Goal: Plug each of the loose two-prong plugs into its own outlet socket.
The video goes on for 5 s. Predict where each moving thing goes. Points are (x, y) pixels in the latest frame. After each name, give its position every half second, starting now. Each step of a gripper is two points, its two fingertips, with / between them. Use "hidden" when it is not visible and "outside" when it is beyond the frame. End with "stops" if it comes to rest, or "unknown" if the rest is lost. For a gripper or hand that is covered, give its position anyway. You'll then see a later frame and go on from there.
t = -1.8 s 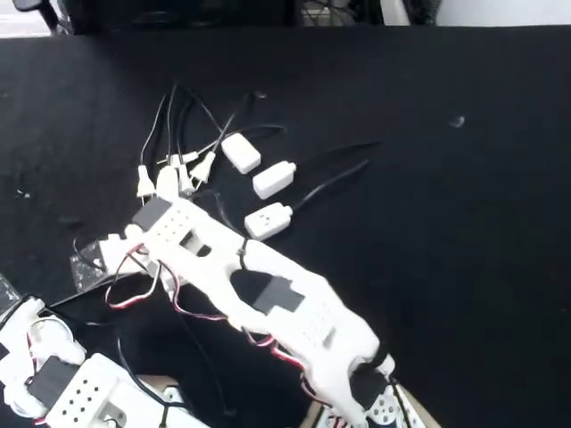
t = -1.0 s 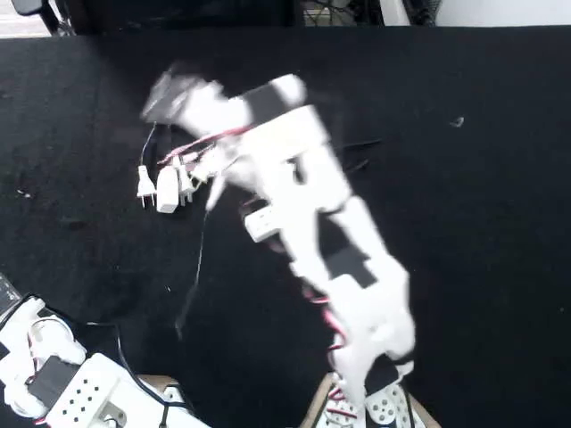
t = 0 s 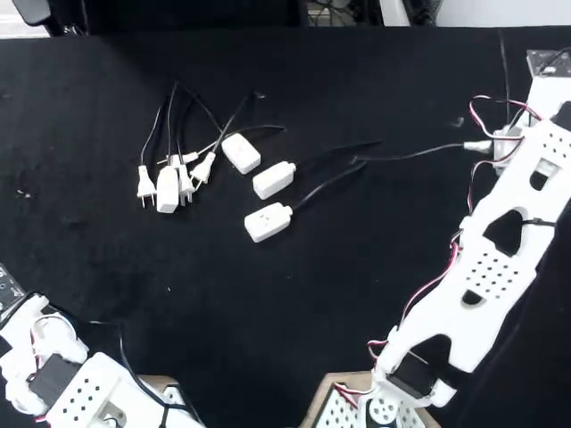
white outlet socket with black cord: (506, 148) hidden (492, 201) stops
white two-prong plug with black cord: (480, 146) (473, 183) (471, 191) stops
white outlet socket with black cord: (168, 189) (168, 189) (168, 189) (168, 189) (168, 189) (165, 184) (163, 179) (151, 174) (144, 188) (164, 233) (183, 278)
left gripper: (65, 356)/(72, 350) (65, 356)/(72, 350) (65, 356)/(72, 350) (92, 294)/(112, 291) (125, 218)/(161, 218) (135, 202)/(166, 203) (144, 186)/(170, 188) (140, 170)/(164, 174) (135, 176)/(160, 185) (160, 215)/(183, 227) (186, 254)/(206, 269)
right gripper: (493, 146)/(517, 150) (490, 140)/(523, 150) (378, 174)/(410, 168) (362, 210)/(392, 203) (377, 244)/(405, 241) (368, 249)/(396, 245) (359, 254)/(387, 250) (353, 257)/(382, 252) stops

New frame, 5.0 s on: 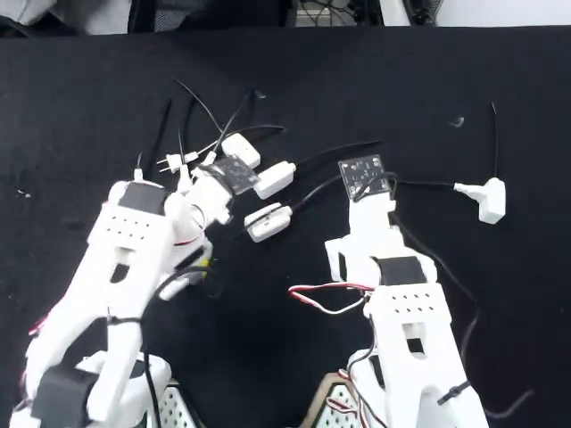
white outlet socket with black cord: (183, 278) (188, 289) (187, 293) (178, 287) (170, 280) (187, 278) (186, 269) (192, 257) (200, 243) (209, 229) (207, 226)
white outlet socket with black cord: (274, 179) (274, 179) (273, 178) (271, 174) (268, 170) stops
left gripper: (186, 254)/(206, 269) (181, 265)/(201, 278) (175, 263)/(196, 272) (168, 243)/(191, 243) (160, 222)/(186, 214) (162, 226)/(190, 209) (110, 181)/(133, 186) (122, 183)/(142, 196) (154, 200)/(172, 216) (186, 218)/(201, 236) (188, 223)/(200, 243)

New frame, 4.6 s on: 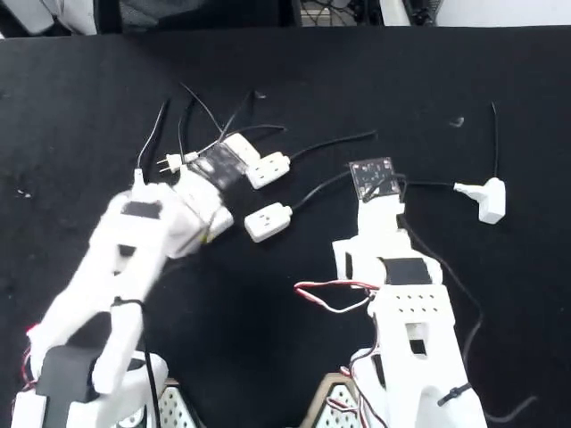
white outlet socket with black cord: (211, 226) (206, 226) (201, 226) (197, 226) hidden (213, 291) (214, 289) (217, 285) (221, 276) (225, 266) (227, 261)
left gripper: (193, 221)/(207, 240) (187, 223)/(198, 244) (181, 226)/(190, 247) (175, 241)/(179, 264) (170, 295)/(171, 318) (186, 294)/(194, 317) (181, 284)/(195, 305) (171, 277)/(189, 295) (140, 280)/(159, 288) (109, 283)/(129, 282) (91, 286)/(111, 279)
right gripper: (360, 258)/(389, 254) (360, 258)/(389, 254) (360, 258)/(389, 254) (360, 258)/(389, 254) (360, 258)/(389, 254) (360, 258)/(389, 254) (360, 258)/(389, 254) (359, 256)/(388, 252) (354, 250)/(383, 242) (348, 243)/(378, 232) (310, 226)/(339, 215)

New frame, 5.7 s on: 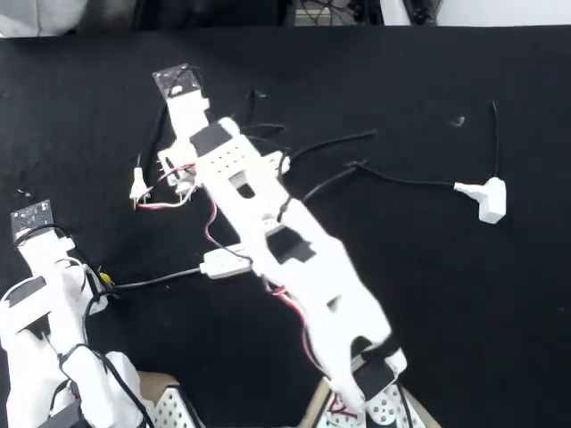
white two-prong plug with black cord: hidden hidden hidden hidden (184, 186) (188, 181) (184, 156) (239, 175) (316, 281) (320, 283) (325, 286)
white two-prong plug with black cord: (185, 184) (174, 186) (163, 188) stops
right gripper: (188, 182)/(212, 174) (180, 186)/(204, 179) (171, 191)/(196, 183) (170, 189)/(195, 186) (176, 185)/(194, 187) (181, 180)/(196, 181) (176, 156)/(193, 155) (230, 174)/(249, 174) (308, 283)/(324, 279) (317, 287)/(323, 276) (327, 292)/(323, 273)

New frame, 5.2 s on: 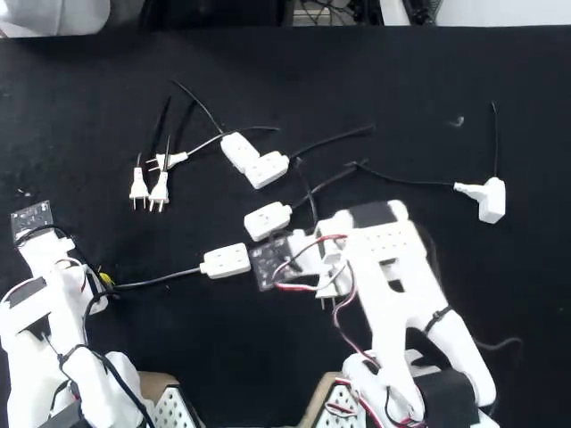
white two-prong plug with black cord: (327, 287) (331, 290) hidden hidden hidden hidden hidden (264, 294) (260, 296) (266, 313) (266, 312)
right gripper: (331, 293)/(323, 272) (339, 295)/(322, 277) (340, 291)/(320, 280) (339, 289)/(323, 281) (341, 294)/(328, 284) (315, 304)/(310, 289) (290, 319)/(291, 304) (265, 301)/(264, 287) (261, 303)/(261, 289) (266, 321)/(267, 306) (266, 320)/(267, 304)

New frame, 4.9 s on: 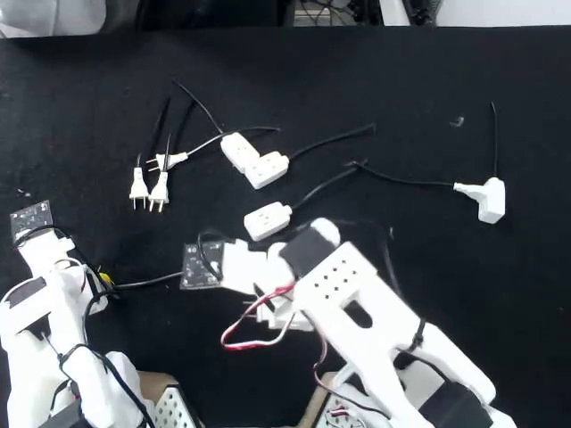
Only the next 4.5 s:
white two-prong plug with black cord: (266, 309) (268, 321) (268, 322) (267, 320) (265, 317) hidden hidden hidden hidden hidden
left gripper: (92, 287)/(111, 280) (92, 287)/(111, 280) (92, 287)/(111, 280) (92, 287)/(111, 280) (91, 287)/(110, 280) (88, 286)/(109, 279) (96, 279)/(120, 275) (121, 264)/(148, 265) (146, 248)/(176, 254) (154, 240)/(183, 239)
right gripper: (266, 317)/(267, 301) (267, 328)/(269, 314) (268, 330)/(270, 315) (267, 328)/(269, 313) (265, 323)/(268, 308) (267, 311)/(272, 296) (268, 304)/(273, 289) (265, 303)/(272, 288) stops

